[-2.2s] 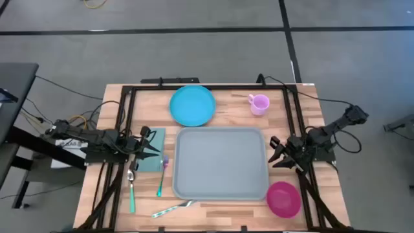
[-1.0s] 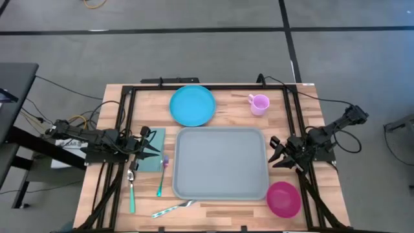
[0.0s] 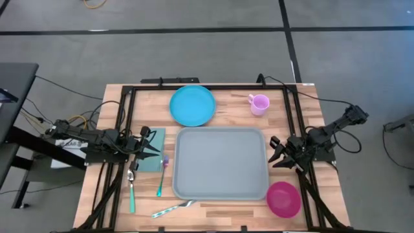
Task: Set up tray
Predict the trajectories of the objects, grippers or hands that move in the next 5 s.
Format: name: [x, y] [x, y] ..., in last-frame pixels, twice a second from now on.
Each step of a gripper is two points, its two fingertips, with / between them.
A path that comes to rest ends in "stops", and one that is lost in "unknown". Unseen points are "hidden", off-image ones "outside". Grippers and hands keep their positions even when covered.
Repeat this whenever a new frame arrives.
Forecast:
robot's left gripper: [160, 153]/[159, 155] [160, 153]/[159, 155] [160, 153]/[159, 155] [160, 149]/[160, 151] [152, 141]/[151, 144] [153, 139]/[153, 141] [153, 134]/[154, 137] [153, 126]/[154, 133] [148, 114]/[150, 121] [148, 107]/[151, 112] [149, 107]/[152, 111]
robot's right gripper: [273, 166]/[269, 162] [273, 166]/[269, 162] [273, 166]/[269, 162] [273, 166]/[269, 162] [273, 166]/[270, 162] [269, 157]/[266, 153] [270, 144]/[268, 139] [277, 135]/[276, 130] [273, 134]/[272, 129] [261, 119]/[262, 115] [246, 118]/[248, 114]

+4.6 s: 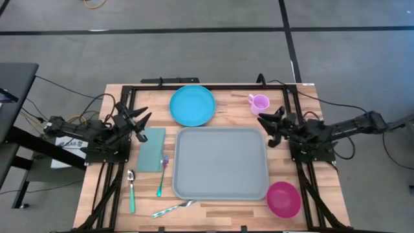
lilac cup: [259, 104] [259, 104] [259, 104] [259, 104] [259, 104] [259, 104] [260, 105] [261, 107] hidden hidden [252, 137]
robot's right gripper: [257, 118]/[258, 114] [246, 115]/[248, 111] [248, 108]/[251, 105] [253, 107]/[259, 103] [250, 114]/[255, 110] [250, 108]/[255, 104] [254, 111]/[259, 108] [260, 112]/[260, 112] [249, 137]/[249, 136] [250, 145]/[250, 145] [250, 144]/[250, 144]

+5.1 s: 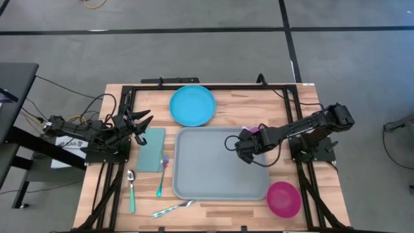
robot's left gripper: [151, 111]/[153, 115] [151, 111]/[153, 115] [151, 111]/[153, 115] [151, 111]/[153, 115] [152, 111]/[154, 116] [151, 111]/[154, 115] [144, 96]/[147, 100] [166, 87]/[170, 91] [194, 109]/[196, 113] [206, 115]/[207, 118] [207, 116]/[209, 120]
robot's right gripper: [250, 143]/[250, 142] [249, 144]/[251, 142] [245, 143]/[246, 141] [239, 140]/[240, 137] [231, 126]/[233, 123] [246, 116]/[248, 113] [260, 112]/[263, 109] [248, 113]/[250, 110] [245, 112]/[247, 109] stops

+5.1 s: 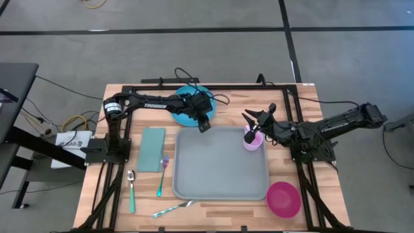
blue plate: [193, 106] [196, 106] [199, 106] [207, 125] [215, 146] [216, 154] [215, 155] [215, 155] [215, 155] [221, 157] [228, 162]
robot's left gripper: [208, 117]/[209, 121] [208, 117]/[209, 121] [207, 119]/[207, 120] [207, 146]/[207, 146] [204, 169]/[204, 169] [207, 184]/[207, 185] [213, 165]/[213, 166] [180, 134]/[180, 134] [189, 144]/[189, 144] [195, 146]/[195, 146] [208, 153]/[208, 153]

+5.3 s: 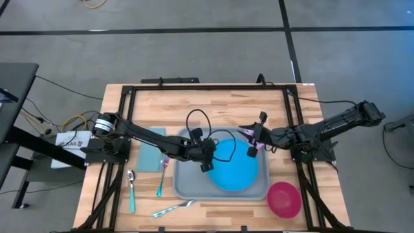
magenta bowl: [283, 199] [283, 199] [283, 199] [283, 199] [283, 199] [284, 201] [278, 198] [256, 177] [234, 156] [233, 160] [232, 163]
robot's left gripper: [213, 148]/[213, 148] [206, 135]/[206, 136] [205, 125]/[206, 131] [207, 124]/[208, 130] [215, 120]/[214, 126] [216, 114]/[215, 119] [216, 114]/[216, 119] [213, 120]/[213, 126] [203, 114]/[205, 120] [193, 115]/[195, 121] [191, 118]/[194, 124]
robot's right gripper: [238, 131]/[239, 127] [245, 153]/[245, 147] [273, 175]/[275, 166] [281, 186]/[284, 176] [278, 187]/[281, 178] [277, 186]/[280, 179] [281, 184]/[281, 183] [263, 167]/[263, 167] [242, 144]/[242, 144] [240, 152]/[240, 152] [236, 153]/[237, 151]

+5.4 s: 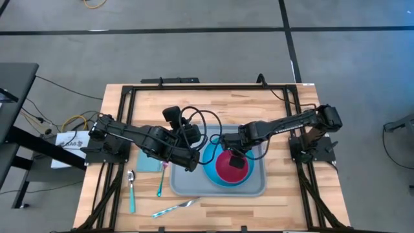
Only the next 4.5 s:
robot's left gripper: [191, 120]/[194, 126] [191, 121]/[194, 128] [191, 122]/[194, 129] [191, 123]/[194, 130] [191, 123]/[193, 130] [191, 125]/[193, 131] [188, 142]/[190, 149] [186, 149]/[189, 156] [172, 139]/[174, 146] [163, 158]/[168, 162]
robot's right gripper: [235, 152]/[236, 149] [226, 159]/[226, 158] [222, 160]/[222, 160] [222, 156]/[222, 156] [222, 152]/[222, 152] [225, 153]/[225, 153] [238, 142]/[238, 142] [256, 139]/[256, 139] [254, 143]/[254, 143] [252, 141]/[252, 141]

